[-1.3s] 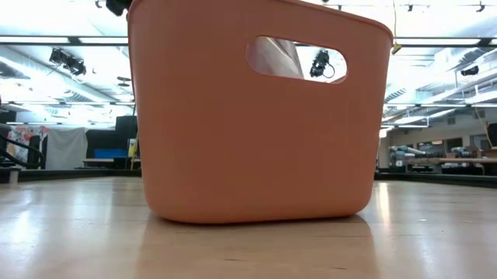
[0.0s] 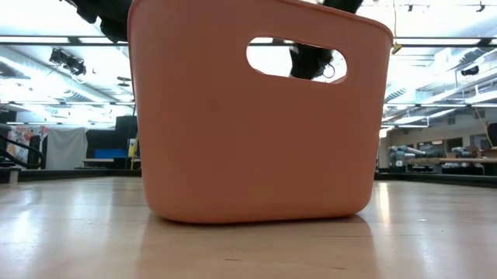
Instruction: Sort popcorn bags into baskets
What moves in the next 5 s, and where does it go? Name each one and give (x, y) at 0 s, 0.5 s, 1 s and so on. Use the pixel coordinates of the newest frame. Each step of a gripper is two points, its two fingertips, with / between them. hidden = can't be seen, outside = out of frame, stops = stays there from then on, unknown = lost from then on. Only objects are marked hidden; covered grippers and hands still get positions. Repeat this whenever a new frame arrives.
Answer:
robot's left gripper: (161, 43)/(155, 26) (161, 43)/(155, 26) (161, 43)/(155, 26) (161, 43)/(155, 26) (161, 43)/(155, 26) (162, 42)/(155, 27) (181, 19)/outside (198, 22)/(197, 9) (186, 63)/(179, 45) (184, 68)/(179, 41) (184, 69)/(179, 42)
robot's right gripper: (282, 95)/(283, 96) (300, 146)/(303, 146) (319, 172)/(324, 173) (322, 175)/(324, 175) (322, 176)/(325, 176) (322, 177)/(325, 177) (326, 181)/(329, 181) (328, 182)/(328, 182) (346, 173)/(346, 173) (338, 125)/(338, 125) (317, 71)/(317, 71)

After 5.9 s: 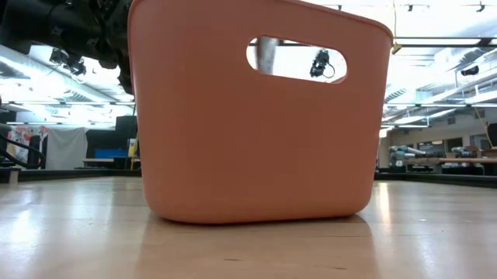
red popcorn bag: (266, 51) hidden (257, 52) (276, 65) (271, 73) (266, 82) stops
robot's left gripper: (183, 72)/(179, 46) (184, 68)/(180, 42) (181, 75)/(176, 51) (180, 58)/(171, 31) (161, 57)/(153, 35) (156, 87)/(156, 72) (159, 87)/(167, 73) (159, 85)/(170, 70) (159, 78)/(169, 67) (150, 60)/(153, 46) (137, 43)/(136, 28)
robot's right gripper: outside outside (295, 27)/(295, 28) (325, 46)/(322, 53) (341, 86)/(339, 89) (339, 129)/(338, 130) (341, 137)/(339, 136) (339, 135)/(337, 135) (349, 127)/(348, 128) (360, 108)/(360, 109) (361, 65)/(361, 65)

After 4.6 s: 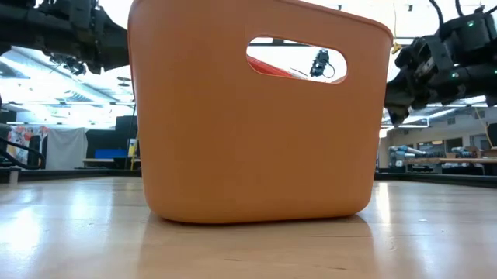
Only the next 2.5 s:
robot's left gripper: (147, 56)/(150, 43) (133, 41)/(130, 26) (122, 40)/(111, 20) (123, 68)/(111, 44) stops
robot's right gripper: (361, 98)/(360, 99) (362, 65)/(361, 66) (366, 63)/(365, 64) stops

